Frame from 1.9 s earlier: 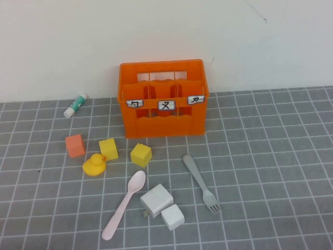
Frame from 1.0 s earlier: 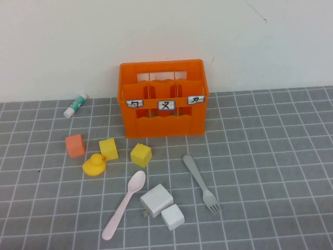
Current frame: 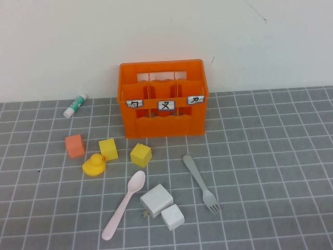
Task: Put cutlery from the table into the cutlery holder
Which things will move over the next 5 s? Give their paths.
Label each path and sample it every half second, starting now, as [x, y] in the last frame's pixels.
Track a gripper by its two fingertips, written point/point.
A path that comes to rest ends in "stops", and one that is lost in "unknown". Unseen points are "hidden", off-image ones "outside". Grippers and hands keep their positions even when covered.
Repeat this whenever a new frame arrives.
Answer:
pink plastic spoon: [124, 204] [124, 204] [124, 204] [124, 204] [124, 204] [124, 204] [124, 204] [123, 199] [134, 118] [144, 46] [118, 35]
robot's left gripper: outside outside outside [52, 171]/[52, 171] [108, 197]/[113, 201] [119, 186]/[135, 199] [120, 199]/[134, 210] [126, 205]/[130, 208] [135, 122]/[141, 125] [145, 30]/[151, 31] [123, 24]/[128, 24]

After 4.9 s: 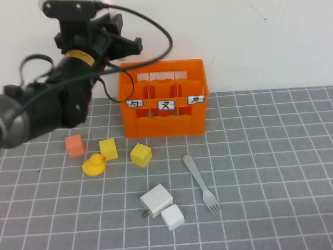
pink plastic spoon: [117, 31] [126, 51] [134, 81] [139, 108] stops
robot's left gripper: [121, 18]/[126, 18] [130, 42]/[135, 42] [129, 67]/[142, 67] [113, 15]/[120, 16] [53, 72]/[53, 72] [19, 167]/[19, 167] outside outside stops
robot's right gripper: outside outside outside outside outside outside outside outside outside [250, 147]/[250, 147] [230, 175]/[231, 175]

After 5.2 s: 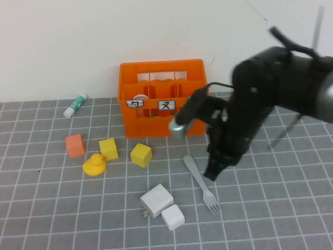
gray plastic fork: [201, 184] [201, 184] [201, 184] [184, 163] [152, 100] [148, 46] [162, 39] [157, 61] [158, 80] [158, 100] [158, 108]
robot's right gripper: [218, 166]/[218, 166] [196, 176]/[209, 162] [191, 183]/[202, 174] [191, 180]/[196, 175] [135, 87]/[140, 81] [156, 33]/[164, 28] [161, 29]/[170, 25] [151, 47]/[158, 44] [151, 60]/[161, 57] [160, 20]/[175, 16] [258, 23]/[259, 23]

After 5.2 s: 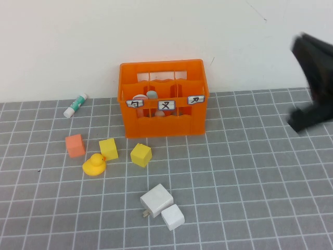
robot's right gripper: [298, 45]/[298, 45] [321, 158]/[321, 158] outside outside outside outside outside stops

